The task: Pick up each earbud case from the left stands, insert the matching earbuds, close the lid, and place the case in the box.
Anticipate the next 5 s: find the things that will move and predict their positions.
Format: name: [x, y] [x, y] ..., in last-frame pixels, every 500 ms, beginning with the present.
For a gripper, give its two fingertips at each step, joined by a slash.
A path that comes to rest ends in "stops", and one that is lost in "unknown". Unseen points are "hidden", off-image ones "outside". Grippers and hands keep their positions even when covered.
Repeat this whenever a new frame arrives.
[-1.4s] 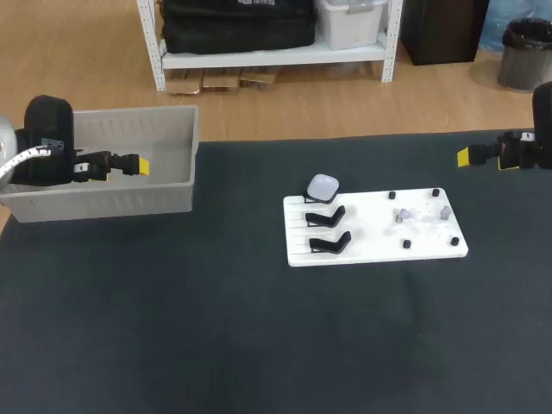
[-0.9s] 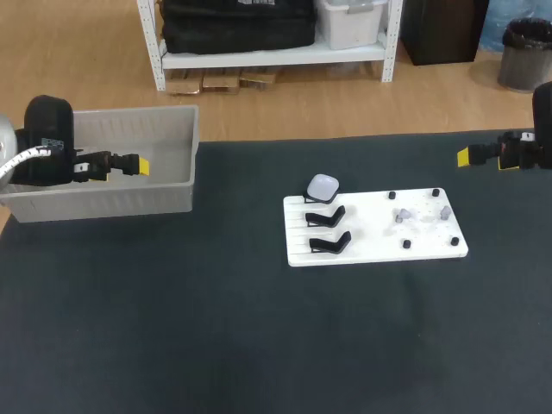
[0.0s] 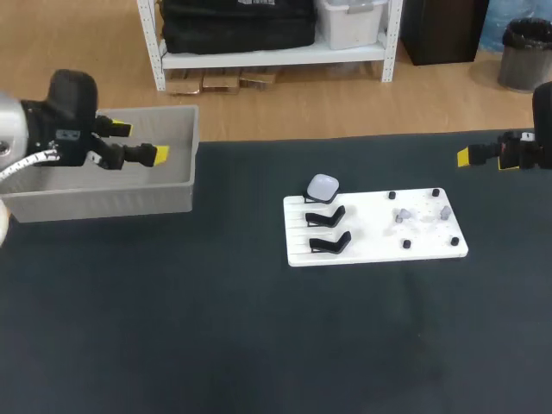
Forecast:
lavender earbud case: [323, 187] [323, 187] [323, 187] [323, 187] [323, 187] [323, 187] [323, 187] [323, 187] [323, 186] [323, 178] [323, 170]
robot's left gripper: [130, 131]/[164, 152] [144, 124]/[161, 166] [204, 143]/[215, 182] [252, 151]/[263, 187] [271, 159]/[282, 192] [293, 169]/[303, 200] [313, 174]/[321, 202] [320, 180]/[326, 203] [322, 184]/[325, 196] [323, 188]/[325, 195] [320, 176]/[322, 184]

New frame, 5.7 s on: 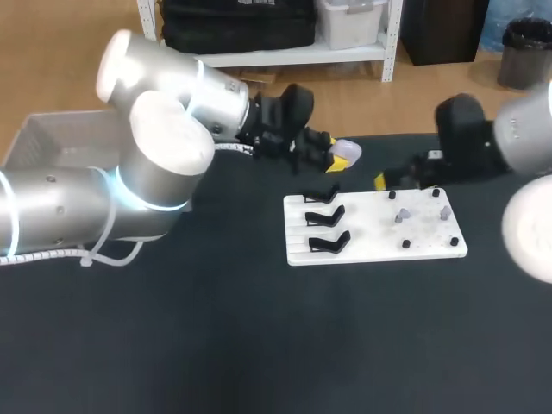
lavender earbud case: [345, 154] [352, 162] [354, 166] [353, 156] [345, 136] [342, 130] stops
robot's left gripper: [344, 153]/[345, 163] [351, 162]/[352, 172] [355, 168]/[355, 179] [353, 157]/[354, 167] [347, 137]/[349, 147] [343, 128]/[345, 138] stops
robot's right gripper: [381, 187]/[420, 186] [371, 183]/[409, 182] [370, 175]/[408, 175] [392, 172]/[431, 164] [442, 200]/[487, 184] [442, 201]/[492, 180] [440, 216]/[488, 194] [428, 226]/[473, 205] [437, 219]/[459, 210] [440, 219]/[460, 211] [441, 217]/[453, 212]

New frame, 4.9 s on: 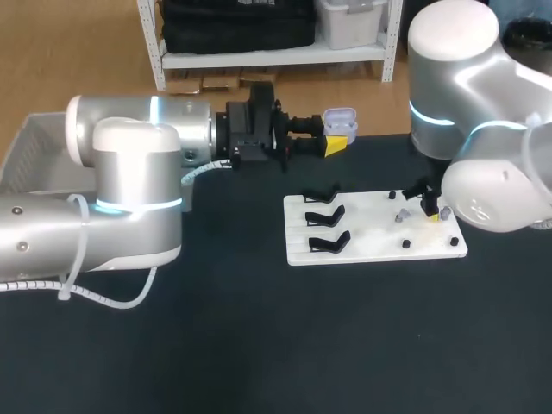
lavender earbud: [446, 211] [446, 210] [455, 185] [456, 173] [415, 153] [403, 144] [384, 121] [370, 119] [355, 118] [347, 118] [348, 119]
robot's right gripper: [439, 218]/[455, 212] [444, 213]/[452, 210] [451, 188]/[461, 186] [452, 176]/[463, 175] [414, 155]/[424, 157] [400, 148]/[409, 154] [378, 120]/[389, 124] [357, 115]/[368, 118] [347, 113]/[358, 116] [347, 118]/[357, 120] [347, 121]/[357, 123]

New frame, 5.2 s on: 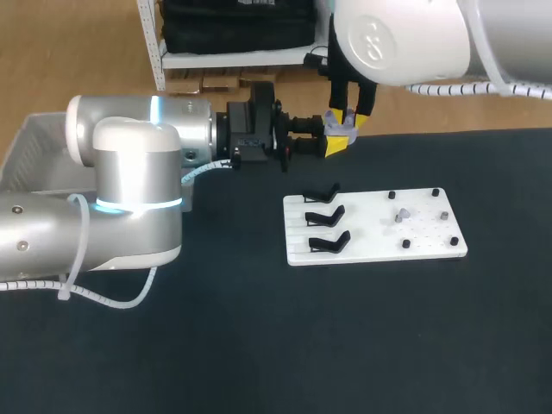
robot's right gripper: [347, 123]/[358, 125] [339, 118]/[366, 125] [349, 130]/[407, 143] [380, 165]/[438, 177] [393, 182]/[449, 193] [389, 206]/[440, 219] [392, 215]/[420, 223] [395, 218]/[415, 223] [396, 217]/[415, 222] [397, 219]/[412, 223] [400, 219]/[410, 222]

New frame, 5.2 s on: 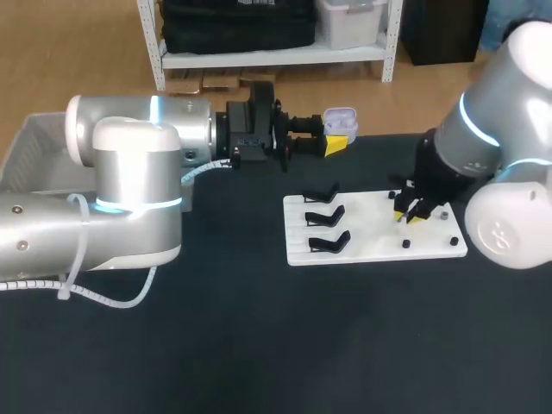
lavender earbud: [405, 215] [409, 196] [409, 173] [386, 135] [360, 118] [336, 118] [335, 122] stops
robot's right gripper: [401, 219]/[409, 221] [403, 201]/[411, 203] [414, 170]/[422, 170] [390, 124]/[398, 121] [353, 111]/[360, 108] [338, 117]/[345, 113] [335, 121]/[341, 116] [338, 122]/[344, 118] [337, 125]/[343, 121] stops

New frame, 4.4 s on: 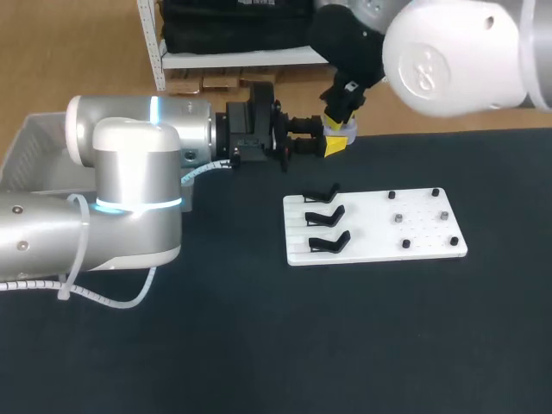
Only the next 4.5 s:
lavender earbud case: [340, 127] [340, 127] [340, 127] [340, 127] [340, 127] [340, 127] [340, 129] [319, 115] [229, 101] [132, 113]
robot's left gripper: [342, 130]/[345, 140] [343, 130]/[345, 140] [342, 129]/[345, 139] [343, 130]/[345, 139] [343, 129]/[345, 139] [343, 129]/[345, 139] [343, 130]/[345, 139] [329, 117]/[332, 127] [234, 99]/[237, 110] [128, 109]/[132, 119]
robot's right gripper: [336, 126]/[343, 121] [337, 128]/[343, 123] [332, 129]/[343, 121] [331, 125]/[343, 116] [327, 110]/[340, 100] [332, 99]/[351, 92] [338, 110]/[356, 103] [363, 87]/[392, 87] [387, 117]/[435, 129] [389, 118]/[437, 130]

